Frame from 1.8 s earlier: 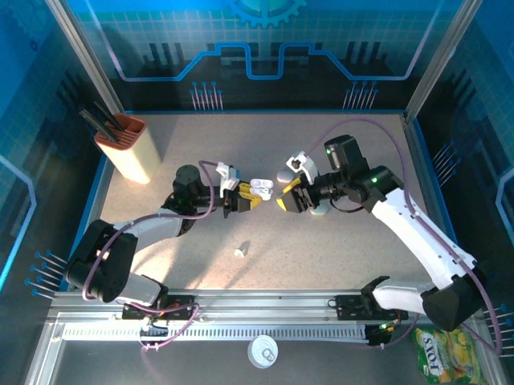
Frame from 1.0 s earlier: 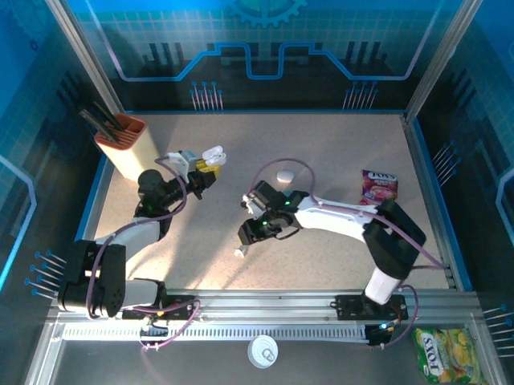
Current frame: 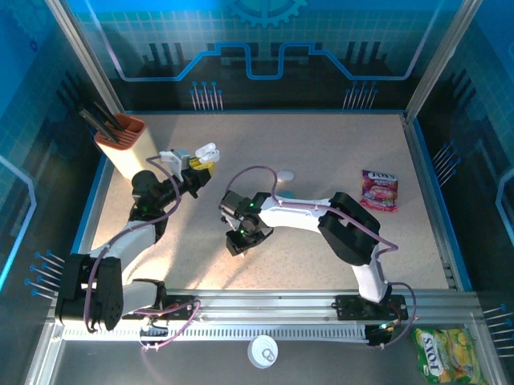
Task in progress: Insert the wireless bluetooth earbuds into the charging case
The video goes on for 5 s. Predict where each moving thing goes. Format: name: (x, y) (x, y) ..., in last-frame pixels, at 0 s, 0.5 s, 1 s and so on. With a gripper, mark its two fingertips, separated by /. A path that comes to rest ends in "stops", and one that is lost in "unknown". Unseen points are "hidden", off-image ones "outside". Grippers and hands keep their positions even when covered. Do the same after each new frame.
white earbud charging case: (207, 154) (220, 160) (233, 166) (247, 172) (247, 173) (248, 175) (248, 176) (248, 176) (250, 186) (251, 193) (251, 194)
white wireless earbud: (241, 253) hidden hidden hidden hidden hidden hidden hidden (255, 191) hidden hidden
robot's left gripper: (209, 161)/(212, 163) (209, 161)/(212, 163) (222, 166)/(224, 169) (247, 178)/(250, 182) (251, 182)/(253, 186) (251, 183)/(253, 187) (250, 184)/(252, 187) (249, 184)/(252, 187) (249, 190)/(252, 194) (251, 198)/(253, 203) (251, 199)/(253, 203)
robot's right gripper: (235, 253)/(242, 250) (237, 253)/(241, 251) (252, 219)/(256, 217) (250, 178)/(253, 177) (244, 177)/(247, 176) (242, 176)/(245, 175) (241, 178)/(246, 176) (243, 177)/(248, 175) (256, 174)/(264, 171) (251, 189)/(258, 186) (245, 196)/(251, 193)

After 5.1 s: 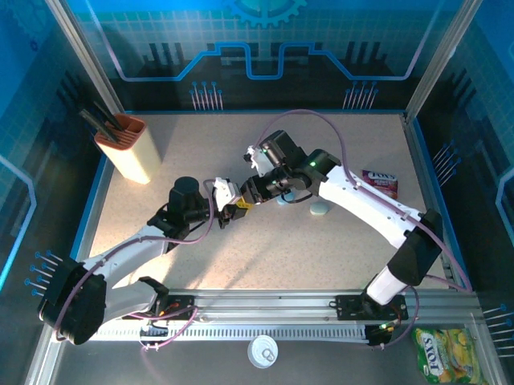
white earbud charging case: (251, 194) (250, 193) (250, 190) (250, 186) (250, 182) (250, 182) (250, 181) (255, 191) stops
robot's left gripper: (251, 199)/(252, 203) (250, 198)/(251, 202) (247, 191)/(249, 195) (246, 188)/(249, 192) (246, 186)/(249, 189) (246, 186)/(249, 190) (248, 186)/(250, 189) (252, 195)/(254, 199) stops
robot's right gripper: (244, 197)/(250, 194) (246, 195)/(248, 194) (247, 188)/(249, 188) (249, 185)/(251, 185) (249, 183)/(251, 185) (246, 183)/(254, 187) (251, 184)/(261, 187) (257, 181)/(265, 180) (258, 192)/(264, 191) (255, 196)/(261, 195) (255, 196)/(258, 195)

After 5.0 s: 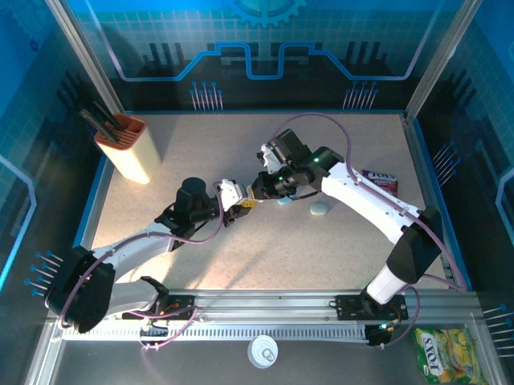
robot's right gripper: (255, 196)/(258, 195) (254, 196)/(257, 197) (253, 192)/(255, 194) (252, 193)/(254, 195) (253, 188)/(259, 192) (269, 182)/(279, 183) (266, 197)/(270, 192) (256, 202)/(257, 201) (252, 202)/(253, 201) (259, 187)/(264, 184) (265, 186)/(267, 185)

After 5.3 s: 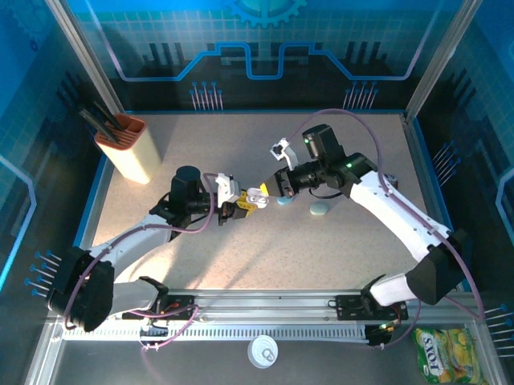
white earbud charging case: (257, 198) (257, 198) (256, 201) (255, 205) (254, 205) (262, 205) (278, 214) (280, 223) stops
robot's left gripper: (255, 201)/(256, 206) (255, 201)/(255, 205) (254, 202)/(255, 206) (254, 206)/(254, 211) (255, 207)/(254, 211) (253, 192)/(255, 221) (245, 195)/(252, 223) (242, 197)/(250, 224) (191, 186)/(215, 199) (173, 187)/(198, 190) (170, 177)/(195, 178)
robot's right gripper: (262, 189)/(264, 188) (263, 184)/(267, 183) (253, 198)/(255, 197) (261, 207)/(269, 193) (258, 211)/(262, 200) (264, 207)/(266, 203) (283, 222)/(286, 221) (278, 221)/(291, 220) (317, 179)/(340, 176) (337, 186)/(363, 184) (332, 183)/(358, 179)

